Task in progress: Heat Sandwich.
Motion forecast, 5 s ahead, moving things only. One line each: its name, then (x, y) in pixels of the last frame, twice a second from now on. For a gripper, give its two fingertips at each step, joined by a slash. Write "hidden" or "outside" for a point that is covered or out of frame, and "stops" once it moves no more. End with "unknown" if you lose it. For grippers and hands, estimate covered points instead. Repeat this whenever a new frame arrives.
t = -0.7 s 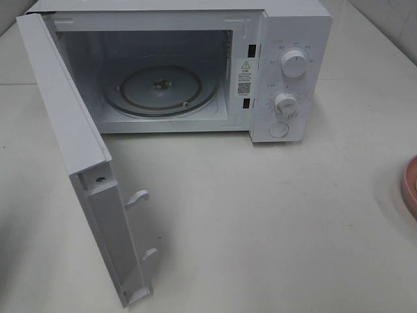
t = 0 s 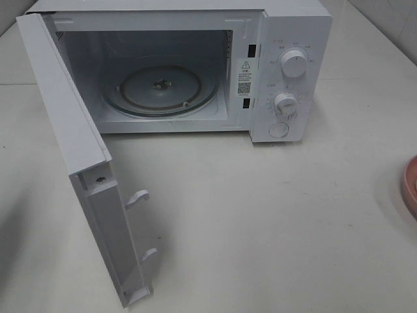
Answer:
white microwave door: (78, 154) (78, 154) (86, 150) (121, 127) (142, 105) (149, 93) (150, 87) (151, 81) stops
black robot gripper: outside outside (64, 165)/(60, 126) (114, 154)/(102, 114) (163, 128)/(144, 94) (194, 113)/(173, 82) (215, 102)/(194, 74) (236, 91)/(214, 66) (237, 95)/(216, 69) (229, 95)/(207, 70) (217, 115)/(201, 90)

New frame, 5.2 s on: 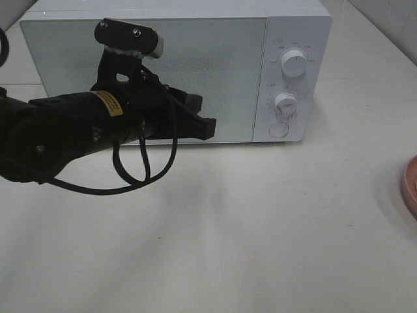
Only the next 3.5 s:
black robot gripper: (214, 128)/(201, 102) (197, 177)/(188, 156) outside outside outside outside outside outside

